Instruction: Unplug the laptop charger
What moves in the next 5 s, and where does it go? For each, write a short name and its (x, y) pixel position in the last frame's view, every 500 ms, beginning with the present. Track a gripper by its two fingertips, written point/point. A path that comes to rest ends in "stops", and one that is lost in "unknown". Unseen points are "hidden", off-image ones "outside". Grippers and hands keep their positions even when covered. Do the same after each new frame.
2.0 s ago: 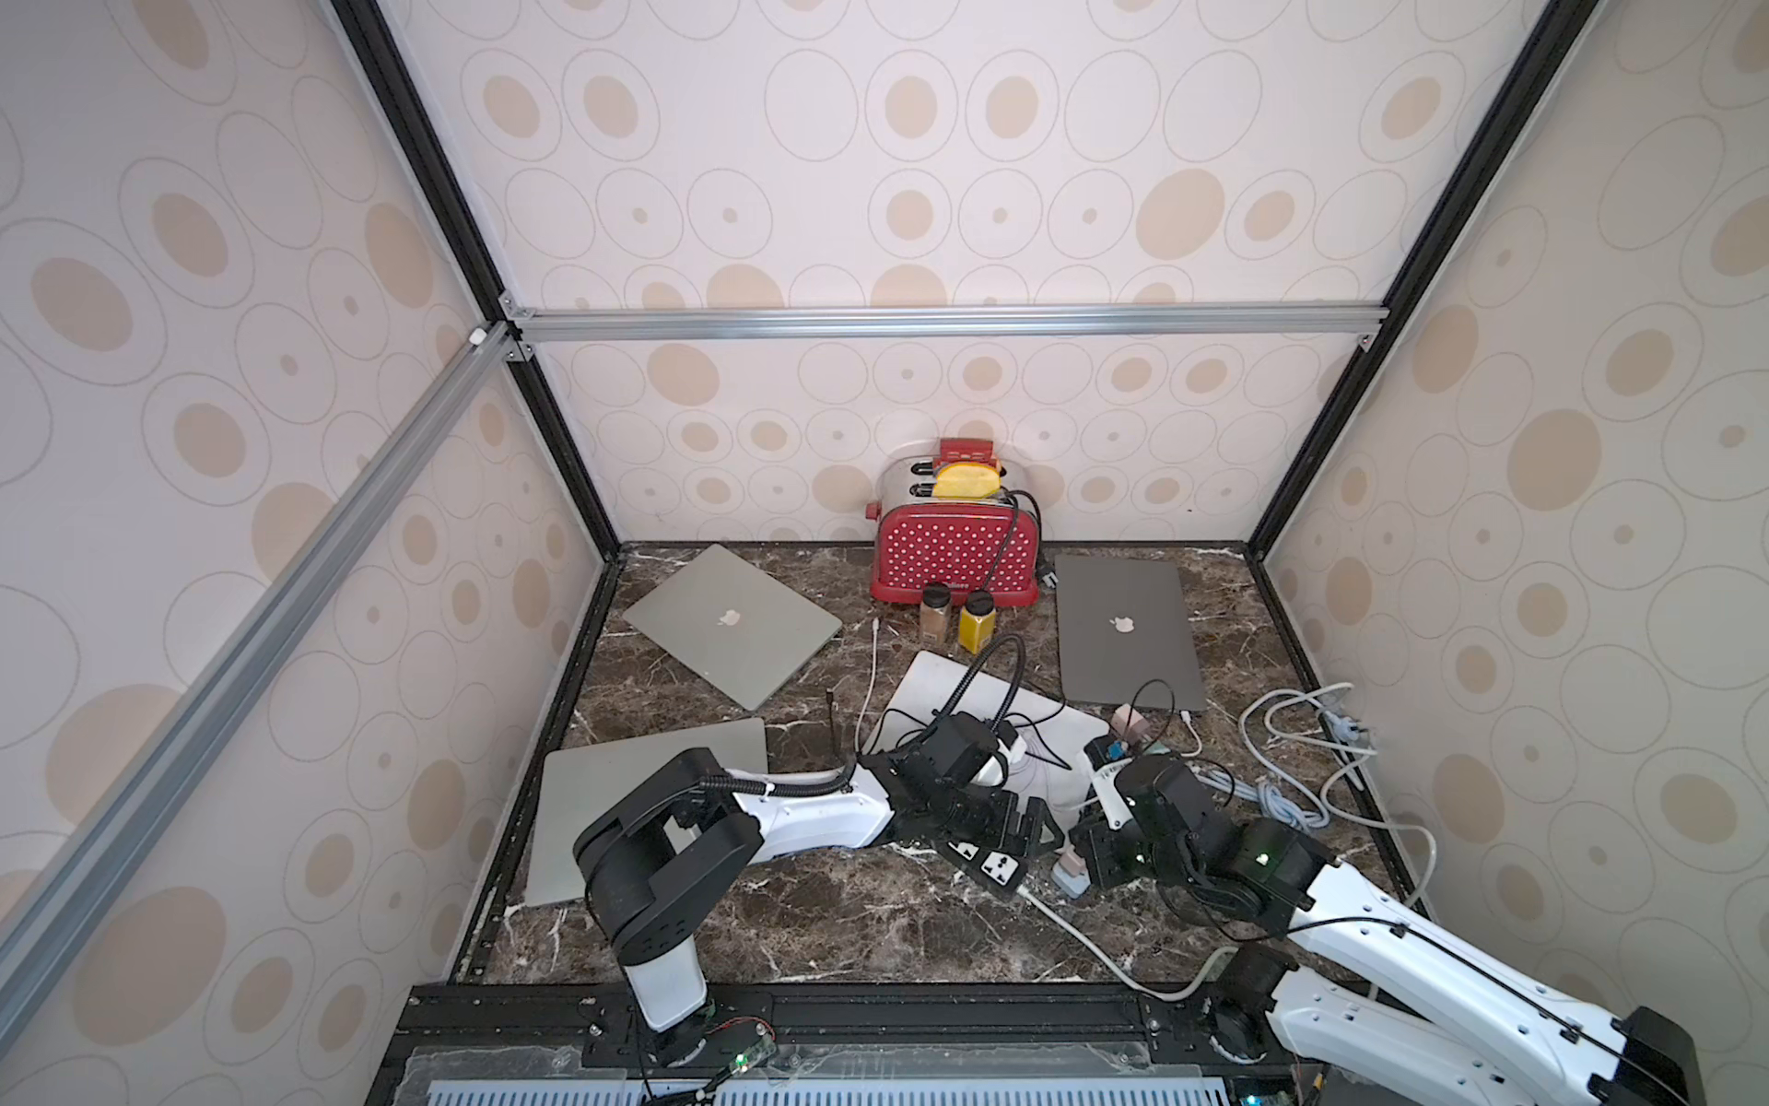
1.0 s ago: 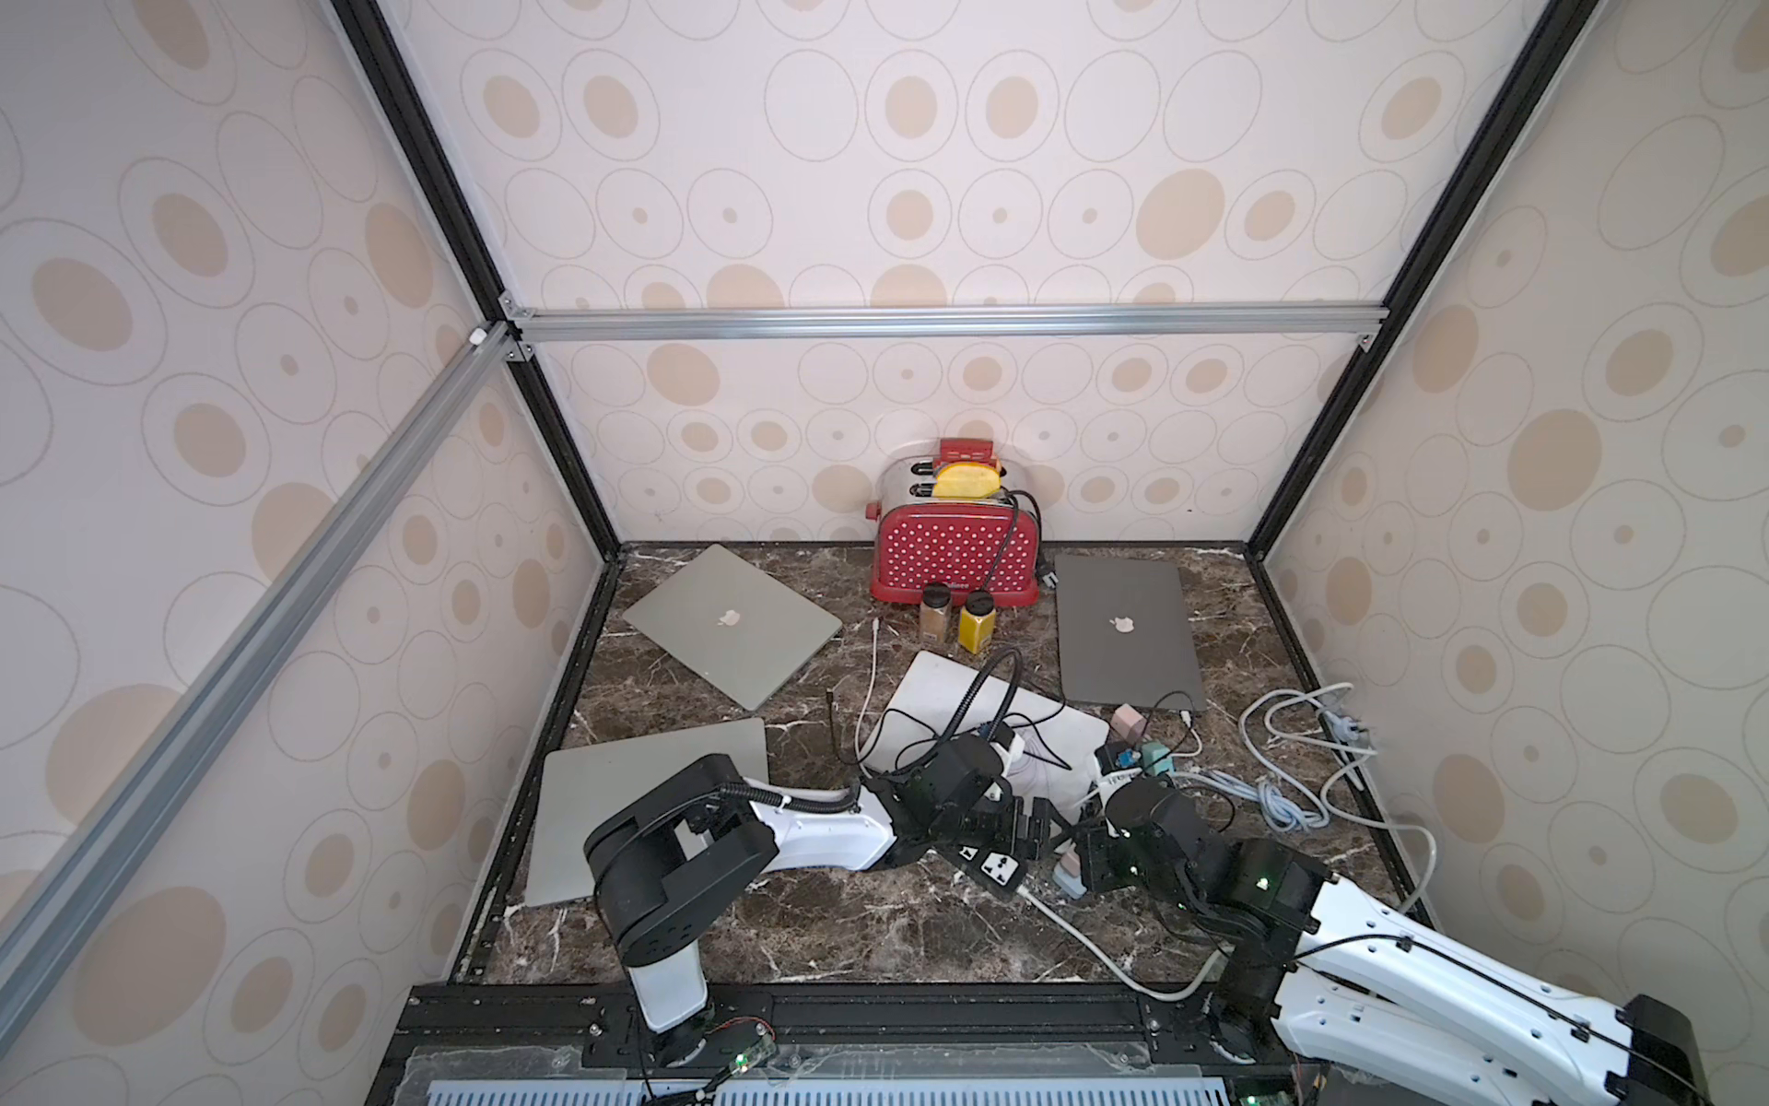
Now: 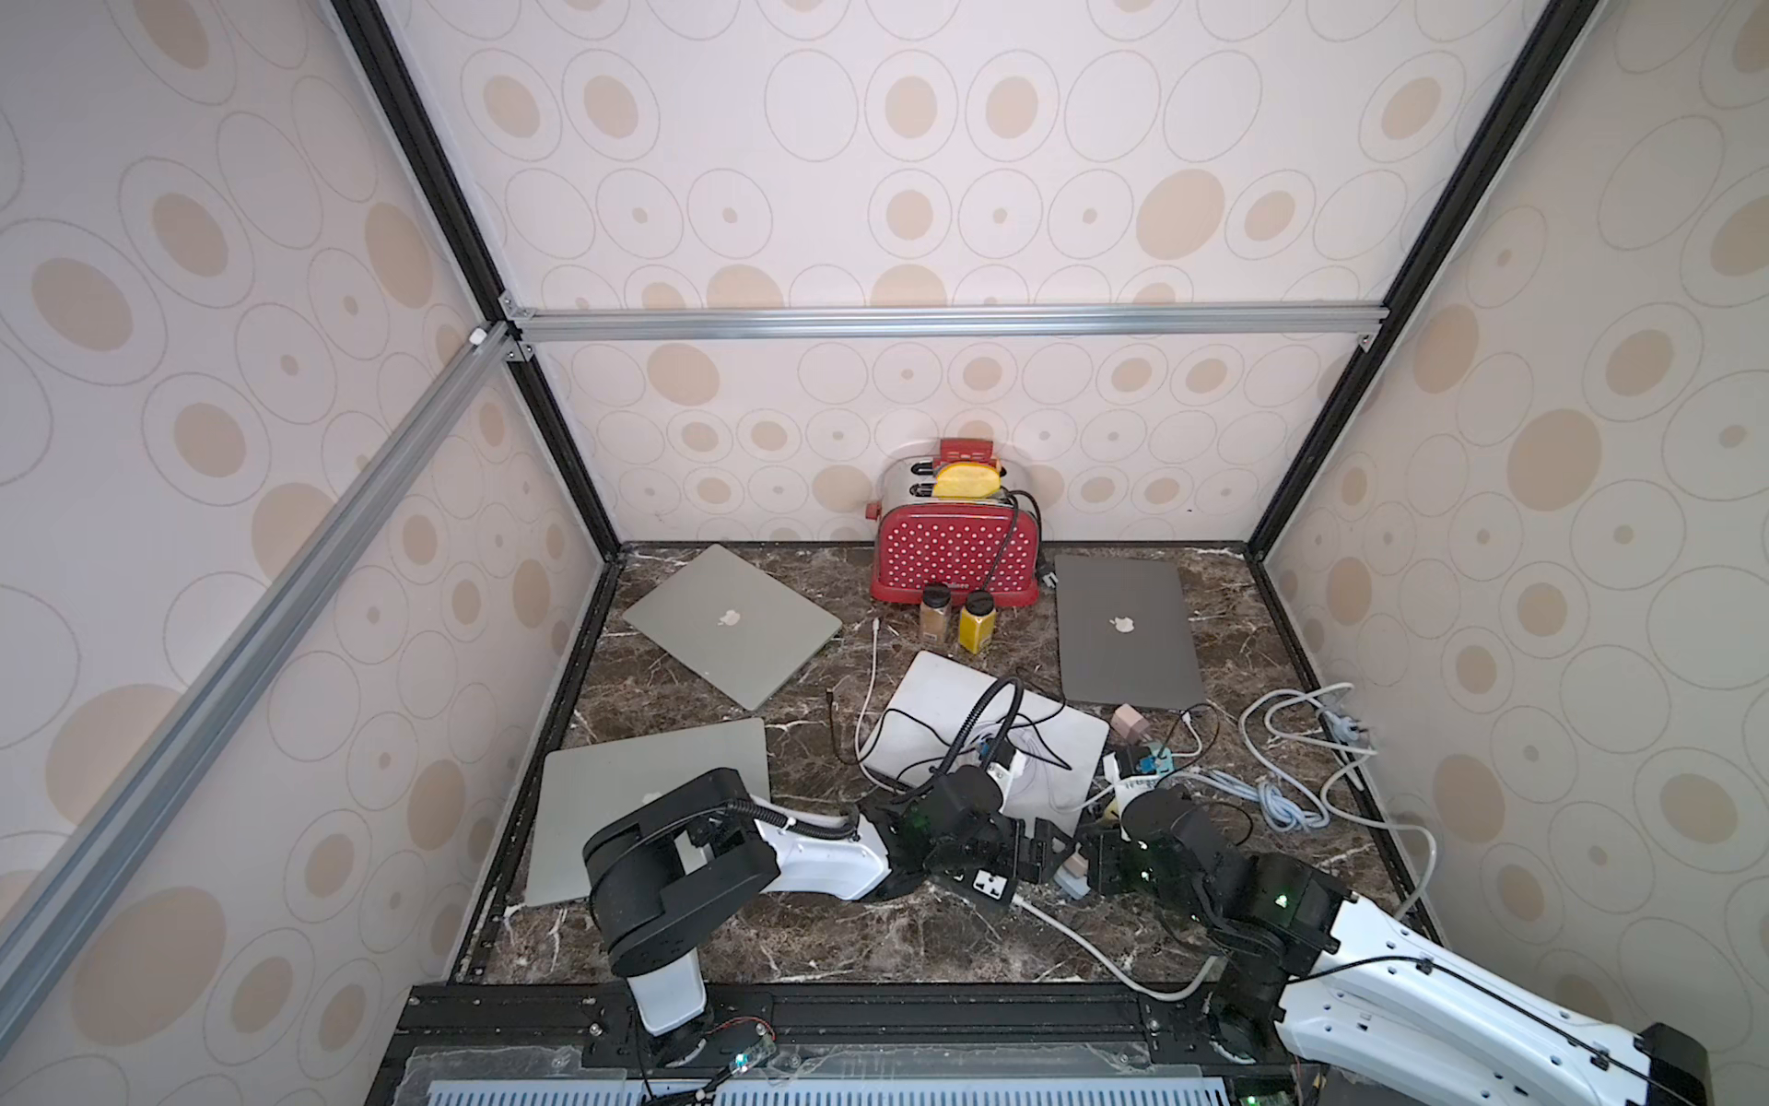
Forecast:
robot's left gripper: (1017, 839)/(1073, 850) (1022, 836)/(1080, 849) (1022, 842)/(1083, 851) (1024, 839)/(1085, 847) (1029, 844)/(1091, 854) (1003, 860)/(1065, 876) (973, 839)/(1033, 854) (960, 813)/(1020, 823) (906, 778)/(964, 778) stops
robot's right gripper: (1082, 833)/(1083, 833) (1083, 835)/(1084, 835) (1087, 835)/(1088, 835) (1085, 833)/(1087, 832) (1080, 806)/(1081, 805) (1138, 725)/(1140, 725) (1167, 686)/(1168, 686) (1160, 694)/(1189, 704) (1123, 703)/(1158, 714) (1083, 751)/(1117, 761) (1081, 776)/(1117, 786)

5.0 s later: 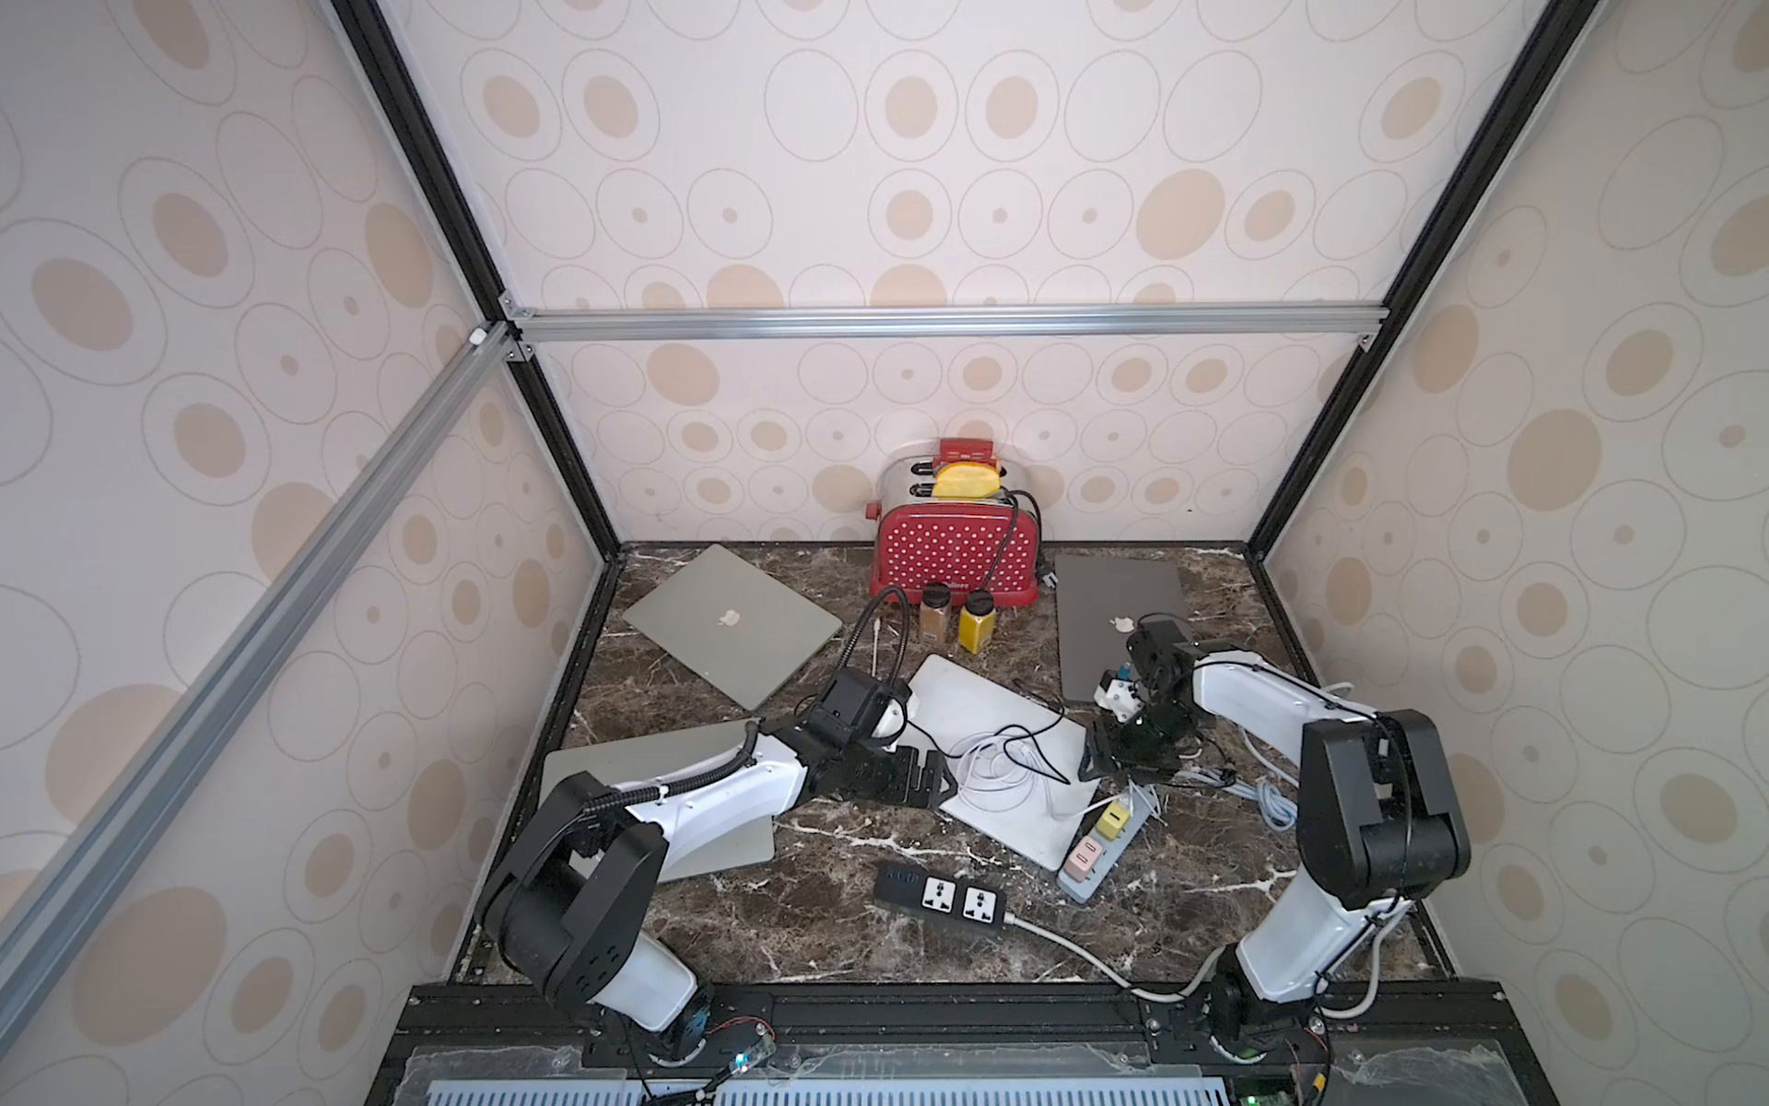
white laptop: (992, 760) (970, 747) (929, 724) stops
robot's left gripper: (899, 785)/(955, 788) (896, 784)/(952, 787) (888, 791)/(944, 793) (900, 760)/(958, 763) (916, 758)/(977, 772) (927, 771)/(989, 793) (930, 778)/(991, 805) (927, 781)/(989, 806) (928, 782)/(991, 801) (929, 777)/(993, 792) (952, 797)/(1017, 822)
robot's right gripper: (1081, 776)/(1117, 786) (1033, 774)/(1066, 781) (997, 742)/(1028, 747) (1039, 725)/(1072, 722) (1038, 738)/(1062, 732) (1037, 742)/(1050, 739) (1041, 742)/(1045, 742) (1046, 744)/(1048, 744) (1061, 754)/(1061, 754) (1067, 768)/(1094, 763) (1079, 720)/(1115, 716)

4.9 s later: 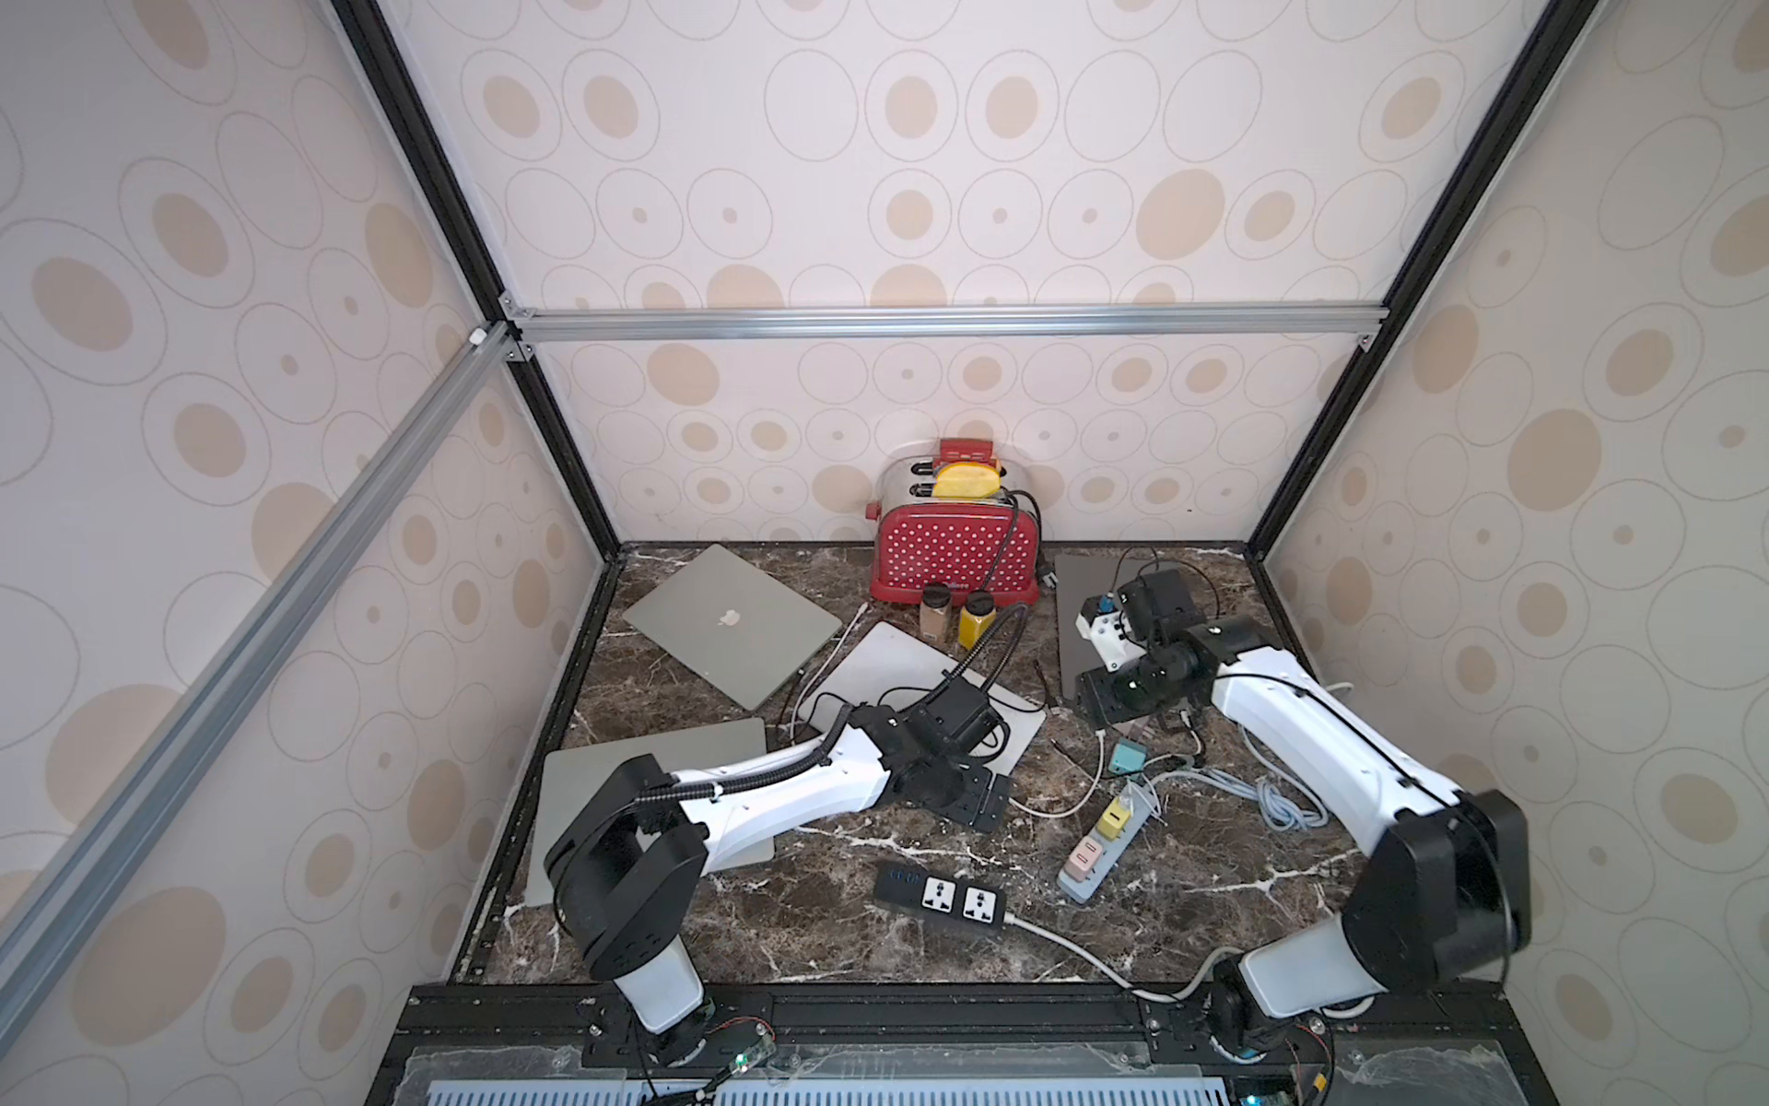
light blue power strip: (1108, 841) (1108, 841) (1108, 841) (1108, 841) (1099, 831) (1086, 810) (1077, 796) (1071, 794) (1065, 791) stops
robot's left gripper: (938, 790)/(1003, 812) (955, 859)/(1016, 884) (955, 865)/(1015, 887) (947, 878)/(1006, 894) (952, 865)/(1011, 879) (966, 829)/(1026, 834) (938, 816)/(1002, 823) (953, 810)/(1016, 822) stops
robot's right gripper: (1074, 709)/(1109, 704) (1081, 841)/(1118, 836) (1081, 860)/(1120, 854) (1063, 864)/(1099, 850) (1059, 852)/(1088, 843) (1015, 801)/(1045, 800) stops

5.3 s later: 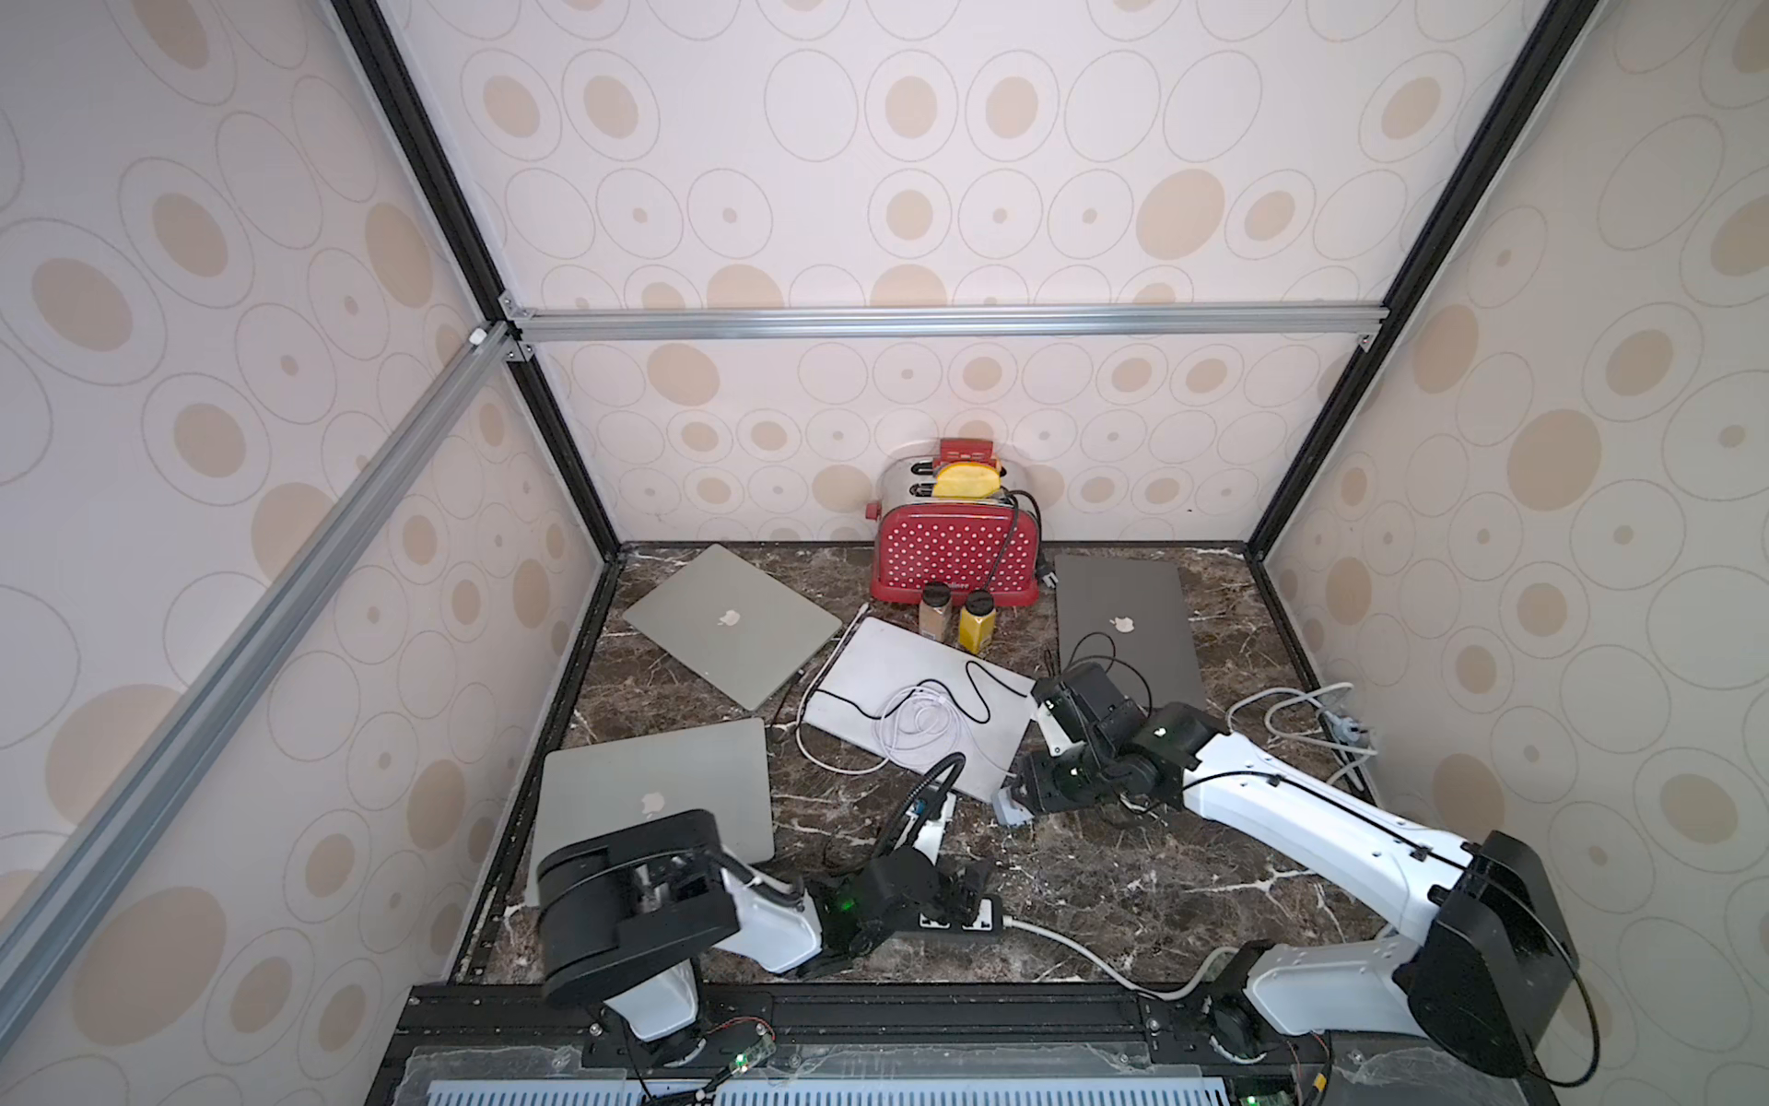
light blue power strip: (1059, 785) (1057, 787) (1053, 791) (1053, 791) (1053, 791) (1053, 791) (1056, 794) (1061, 800) (1067, 807) stops
robot's left gripper: (935, 834)/(995, 863) (957, 798)/(1013, 856) (975, 808)/(1014, 864) (996, 804)/(1024, 843) (1001, 806)/(1021, 834) (1000, 803)/(1023, 835) (1008, 805)/(1028, 834) (1018, 810)/(1037, 840) (1033, 811)/(1052, 840) stops

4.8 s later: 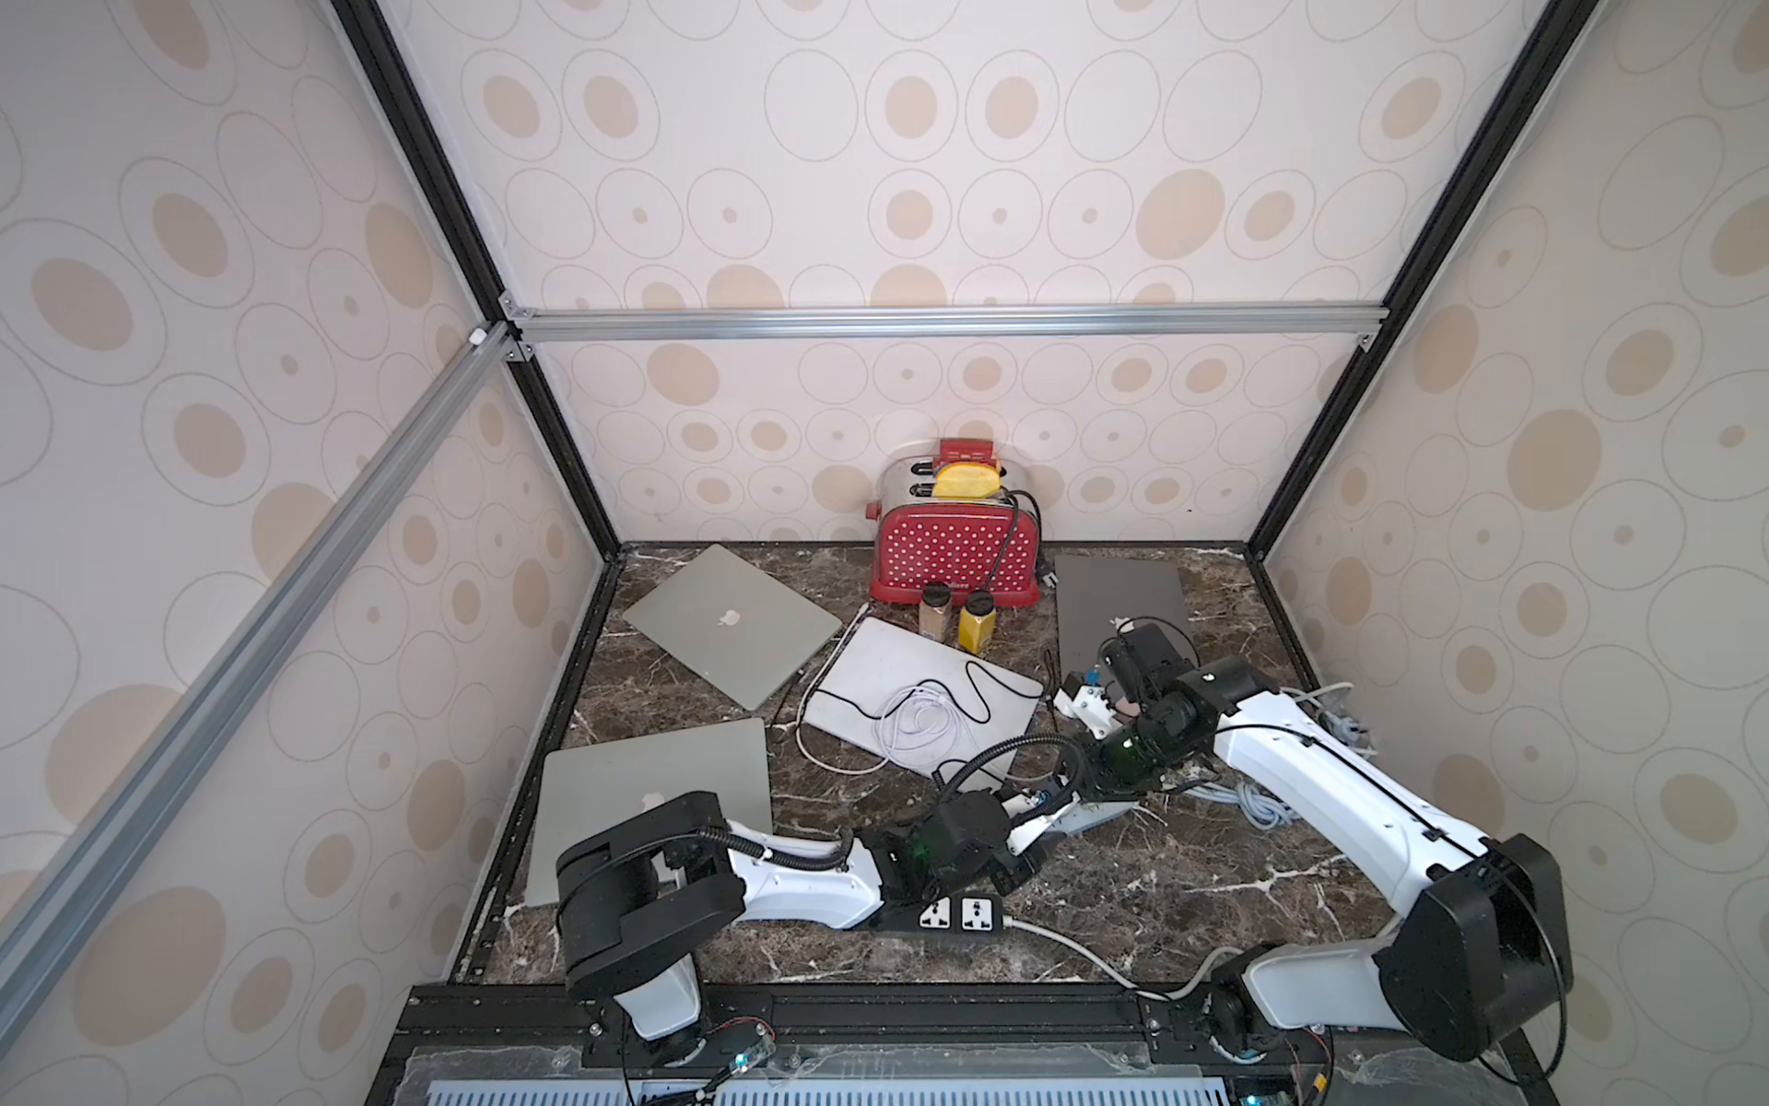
robot's left gripper: (1045, 811)/(1064, 840) (1037, 824)/(1055, 853) (1027, 846)/(1045, 875) (1022, 854)/(1039, 882) (1011, 851)/(1047, 909) (1009, 833)/(1056, 895) (1056, 665)/(1119, 708) (1080, 661)/(1130, 698) (1080, 676)/(1125, 713) (1076, 675)/(1123, 711) (1056, 668)/(1103, 704)
robot's right gripper: (1048, 793)/(1073, 797) (1048, 764)/(1073, 768) (1046, 756)/(1073, 755) (1041, 771)/(1067, 767) (1042, 745)/(1073, 740) (1048, 747)/(1081, 740) (1154, 717)/(1189, 725) (1167, 729)/(1197, 737) (1172, 747)/(1192, 752) (1184, 749)/(1185, 749) (1187, 749)/(1187, 750)

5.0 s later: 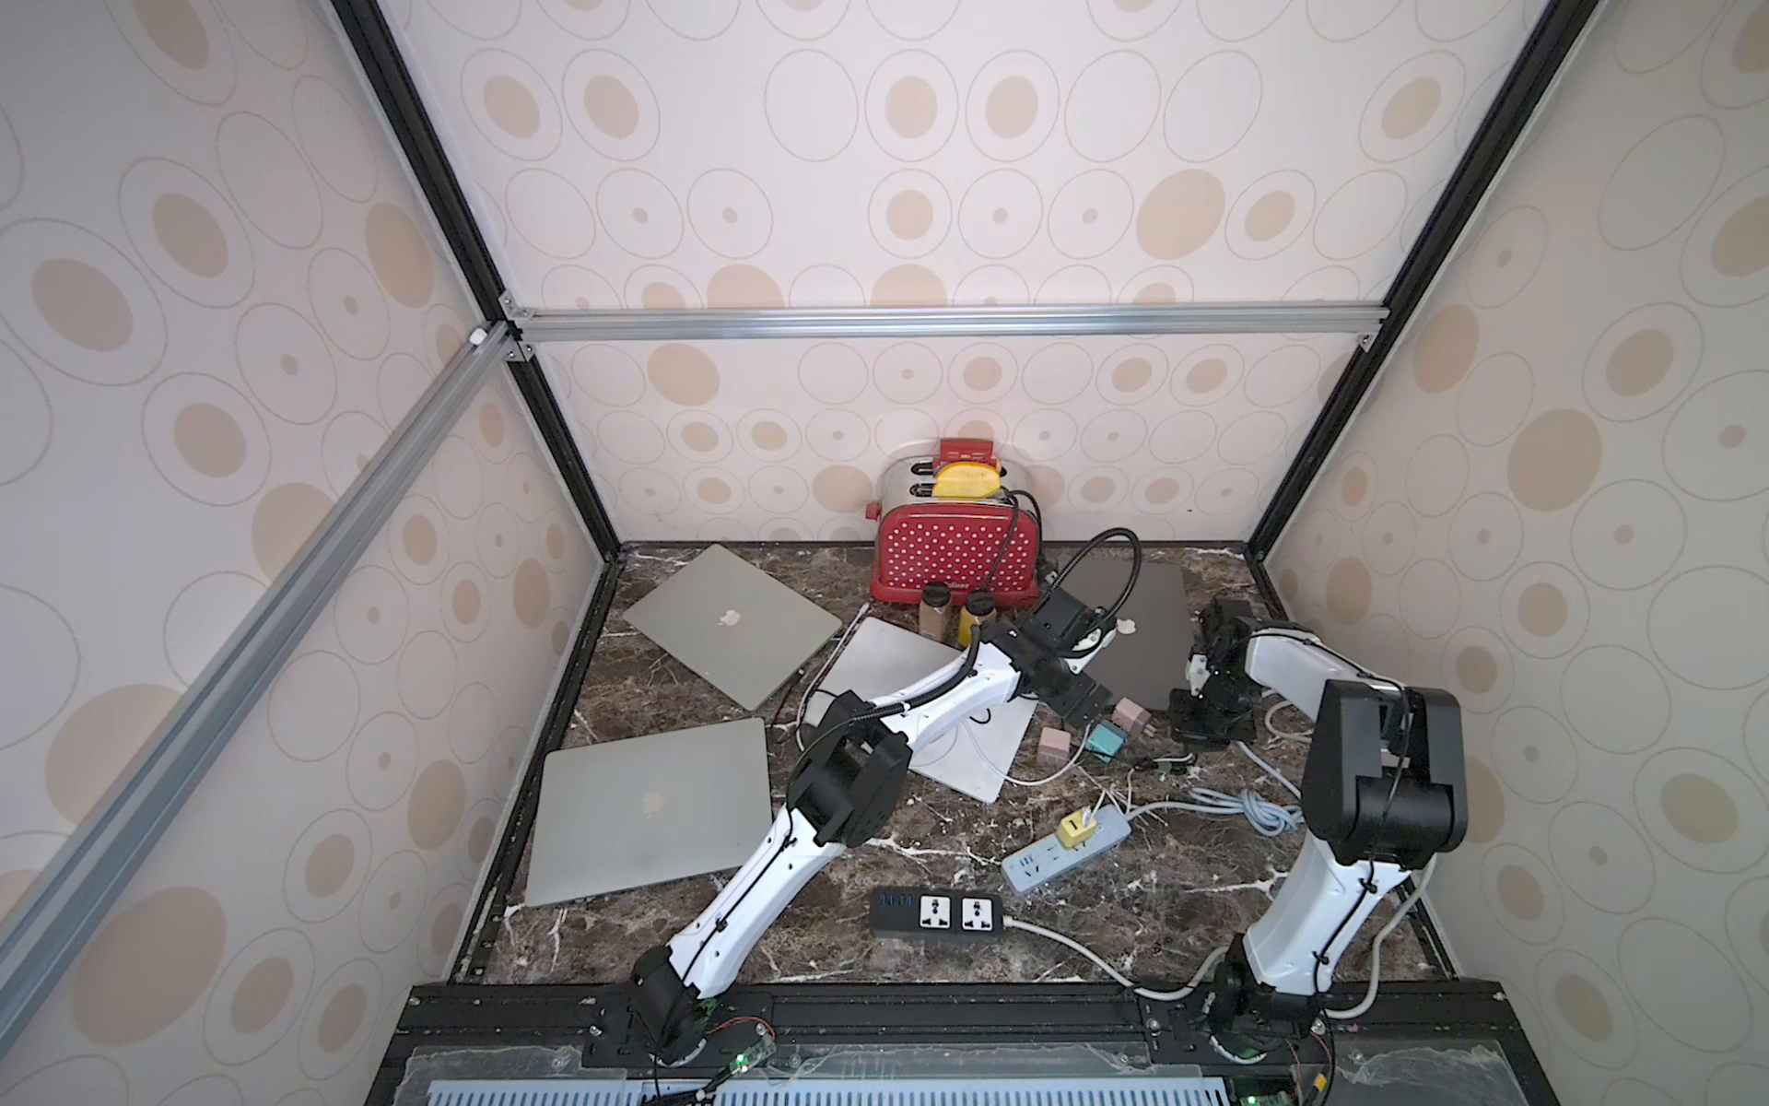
robot's left gripper: (1053, 671)/(1100, 707) (1031, 666)/(1077, 704) (1038, 664)/(1085, 703) (1038, 667)/(1086, 703) (1029, 664)/(1079, 700) (995, 673)/(1053, 709) (968, 784)/(1029, 803) (995, 795)/(1055, 805) (1004, 810)/(1064, 816) stops
robot's right gripper: (1187, 750)/(1187, 750) (1183, 755)/(1184, 755) (1183, 760)/(1184, 760) (1189, 765)/(1190, 765) (1179, 757)/(1215, 766) (1138, 767)/(1171, 771) (1078, 814)/(1105, 812) (1071, 811)/(1095, 807) (1083, 813)/(1111, 807) (1076, 809)/(1096, 805) (1079, 810)/(1088, 807)

